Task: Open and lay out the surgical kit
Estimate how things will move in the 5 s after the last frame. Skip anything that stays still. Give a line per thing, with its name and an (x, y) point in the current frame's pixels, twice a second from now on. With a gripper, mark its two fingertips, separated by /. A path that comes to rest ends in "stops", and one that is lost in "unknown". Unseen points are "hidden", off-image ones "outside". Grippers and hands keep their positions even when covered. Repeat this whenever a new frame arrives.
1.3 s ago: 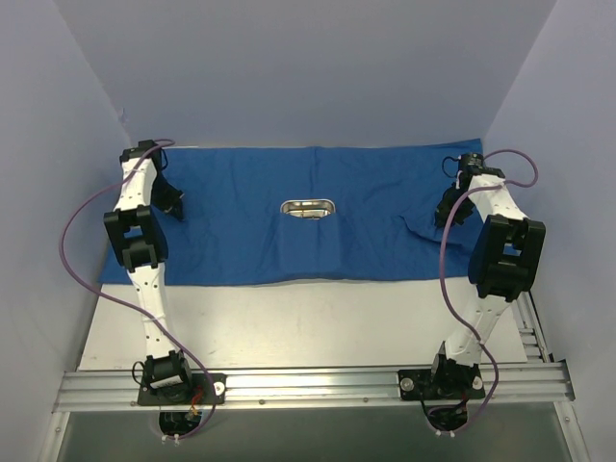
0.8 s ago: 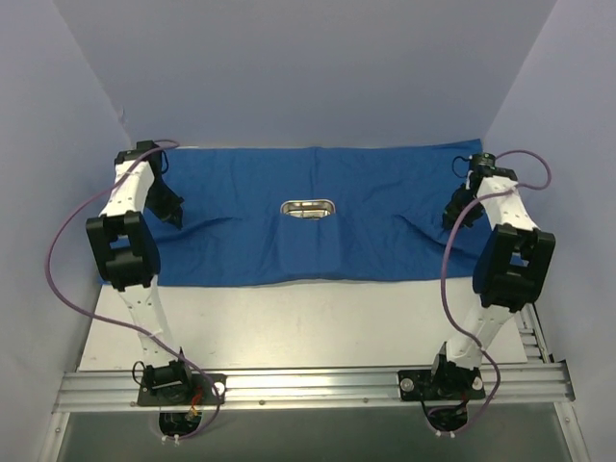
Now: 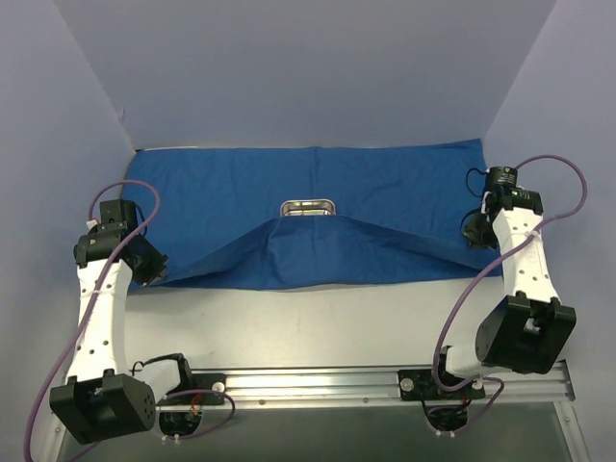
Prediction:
blue surgical drape: (306, 218) (306, 222) (306, 226) (306, 229) (306, 229) (306, 229) (306, 229) (307, 228) (312, 231) (317, 234) (317, 234)
robot's left gripper: (164, 275)/(164, 275) (166, 291)/(166, 291) (159, 312)/(173, 292) (190, 239)/(191, 237) (199, 247)/(201, 245) (199, 243)/(201, 241) (200, 244)/(201, 243) (199, 251)/(201, 249) (185, 257)/(189, 253) (146, 280)/(151, 274) (133, 292)/(141, 284)
robot's right gripper: (470, 245)/(471, 245) (485, 249)/(486, 249) (486, 239)/(510, 258) (435, 223)/(450, 237) (426, 234)/(444, 244) (432, 251)/(446, 257) (447, 257)/(447, 257) (537, 267)/(538, 268) (504, 245)/(524, 264) (408, 227)/(414, 230) (379, 225)/(385, 228)

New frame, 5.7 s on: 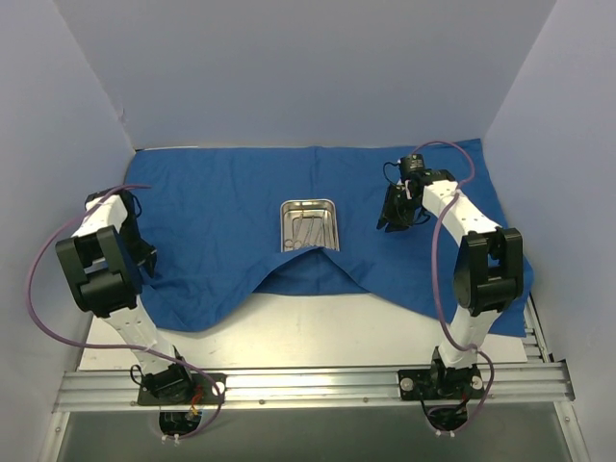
blue surgical drape: (317, 234) (317, 234) (317, 234) (315, 236) (315, 236) (315, 236) (315, 236) (315, 236) (315, 236) (315, 239) (316, 260)
robot's left gripper: (143, 285)/(152, 278) (147, 287)/(148, 286) (125, 285)/(125, 285) (69, 315)/(69, 315) (123, 279)/(123, 278) (163, 306)/(163, 306) (136, 318)/(136, 318) (199, 246)/(199, 246) (213, 257)/(213, 257) (212, 266)/(212, 266) (202, 270)/(202, 270)
robot's right gripper: (378, 228)/(383, 230) (379, 231)/(383, 232) (375, 230)/(378, 232) (361, 238)/(365, 239) (366, 240)/(370, 241) (368, 239)/(371, 240) (367, 241)/(370, 242) (362, 247)/(366, 248) (346, 249)/(350, 250) (343, 281)/(347, 282) (371, 309)/(377, 311)

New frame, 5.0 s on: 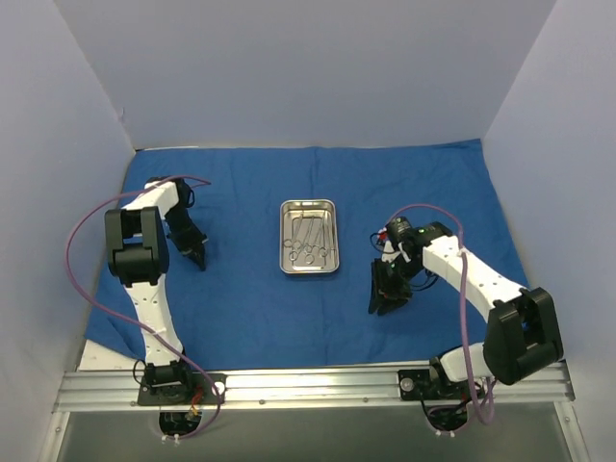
robot's left gripper: (204, 270)/(204, 270) (194, 271)/(194, 271) (181, 278)/(181, 278) (195, 233)/(197, 232) (217, 219)/(217, 219) (224, 223)/(224, 223) (224, 223)/(224, 223) (224, 221)/(224, 221) (223, 221)/(224, 221) (217, 220)/(218, 218) (223, 220)/(232, 216)
robot's right gripper: (370, 312)/(376, 313) (377, 265)/(382, 267) (406, 268)/(408, 269) (368, 204)/(384, 208) (364, 179)/(364, 179) (377, 167)/(377, 167) (385, 158)/(385, 158) (392, 154)/(392, 154) (386, 181)/(386, 181) (393, 166)/(393, 166) (368, 155)/(390, 164)

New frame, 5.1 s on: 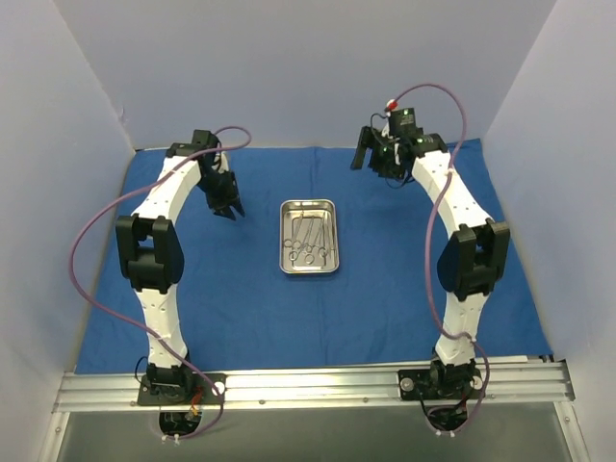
steel instrument tray: (309, 237) (309, 237) (293, 232) (276, 227) (253, 223) (204, 222) (186, 227) (196, 228) (187, 227) stops
ring-handled steel forceps: (295, 234) (295, 234) (285, 230) (275, 226) (258, 222) (210, 222) (192, 226) (201, 225) (192, 223) stops
robot's left gripper: (236, 218)/(246, 215) (271, 225)/(283, 223) (275, 231)/(286, 231) (280, 231)/(281, 231) (216, 211)/(216, 211) (175, 219)/(176, 219) (159, 223)/(160, 223) (171, 236)/(171, 235) (157, 242)/(163, 237) (148, 204)/(157, 198) (176, 212)/(183, 209)
robot's right gripper: (354, 167)/(378, 174) (373, 214)/(400, 221) (379, 213)/(406, 220) (381, 215)/(409, 222) (379, 217)/(405, 224) (374, 217)/(400, 224) (362, 225)/(388, 231) stops

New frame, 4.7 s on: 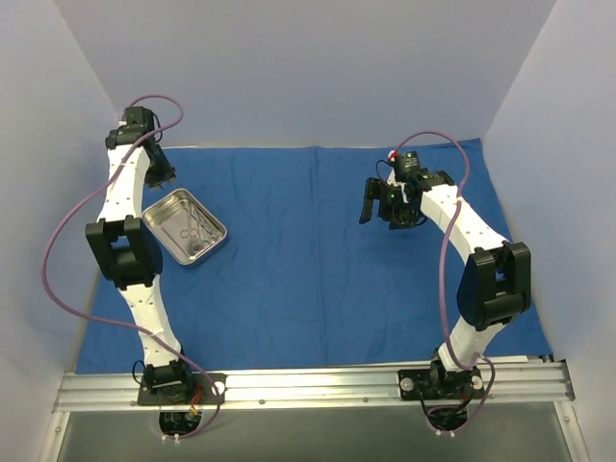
robot's left gripper: (162, 190)/(171, 186) (182, 212)/(189, 209) (185, 213)/(192, 210) (185, 217)/(191, 215) (182, 219)/(182, 219) (176, 210)/(180, 209) (172, 210)/(181, 207) (172, 215)/(181, 212) (174, 214)/(174, 214) (183, 223)/(183, 222) (187, 216)/(188, 216)
robot's right gripper: (361, 222)/(387, 227) (363, 226)/(389, 232) (364, 227)/(390, 233) (365, 228)/(391, 234) (364, 227)/(390, 233) (347, 218)/(372, 222) (347, 226)/(372, 230) (348, 228)/(373, 232) (349, 228)/(374, 232) (347, 229)/(372, 232) (343, 229)/(368, 233)

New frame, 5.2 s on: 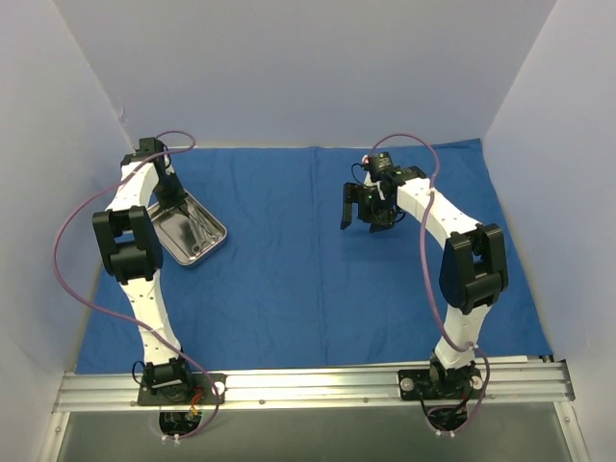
ring-handled steel forceps: (195, 228) (203, 222) (232, 218) (255, 224) (273, 220) (284, 213) (283, 214) (285, 214) (287, 213) (287, 217) (288, 219)
robot's left gripper: (188, 214)/(188, 214) (187, 194)/(187, 194) (227, 190)/(227, 190) (253, 195)/(253, 195) (261, 192)/(261, 192) (261, 192)/(261, 192) (263, 197)/(263, 197) (265, 197)/(265, 197) (266, 198)/(266, 198) (266, 205)/(266, 205) (268, 205)/(268, 205)
robot's right gripper: (341, 228)/(366, 231) (317, 215)/(340, 216) (275, 203)/(290, 205) (266, 208)/(271, 211) (261, 207)/(262, 211) (267, 210)/(273, 212) (278, 205)/(289, 201) (275, 223)/(283, 218) (277, 220)/(287, 212) (275, 219)/(289, 207) (274, 226)/(287, 215)

